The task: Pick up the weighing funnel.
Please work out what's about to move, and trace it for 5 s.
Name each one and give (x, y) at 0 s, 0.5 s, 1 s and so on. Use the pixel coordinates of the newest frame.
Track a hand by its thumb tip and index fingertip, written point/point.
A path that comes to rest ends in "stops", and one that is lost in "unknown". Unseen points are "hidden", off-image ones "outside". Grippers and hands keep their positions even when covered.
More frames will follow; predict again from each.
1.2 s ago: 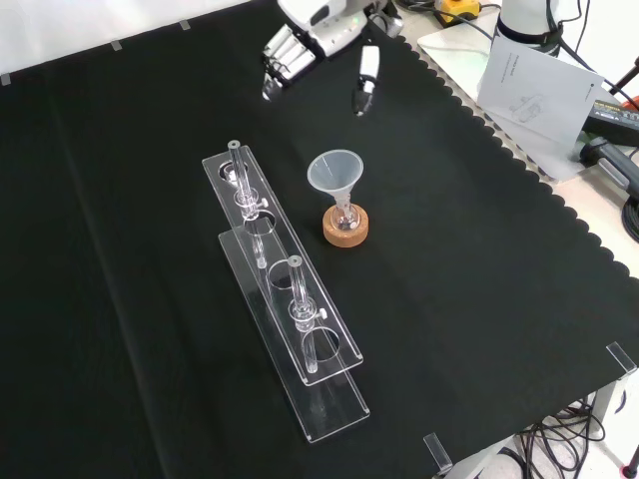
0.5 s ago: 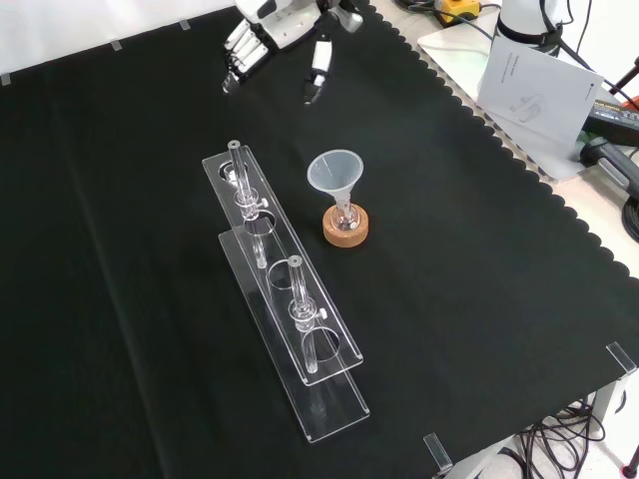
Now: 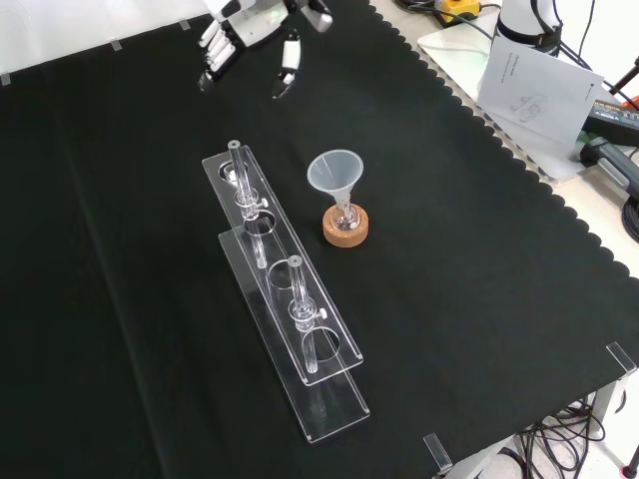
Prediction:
small glass weighing funnel: (232, 181) (232, 181) (232, 181) (232, 181) (232, 181) (232, 181) (232, 181) (232, 181) (232, 179) (236, 170) (239, 162)
white five-fingered robot hand: (276, 97)/(203, 89) (259, 143)/(191, 144) (259, 167)/(192, 173) (265, 168)/(199, 175) (263, 174)/(200, 179) (260, 176)/(201, 179) (257, 179)/(202, 180) (255, 180)/(205, 181) (254, 179)/(208, 179) (255, 172)/(211, 170) (257, 165)/(214, 160)

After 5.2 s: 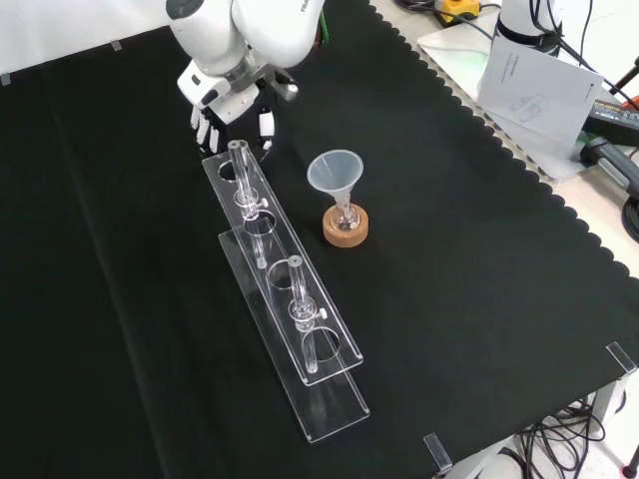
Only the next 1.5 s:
small glass weighing funnel: (241, 159) (246, 142) (247, 124) (247, 114)
white five-fingered robot hand: (258, 162)/(215, 157) (262, 146)/(223, 138) (261, 128)/(225, 119) (261, 118)/(226, 107)

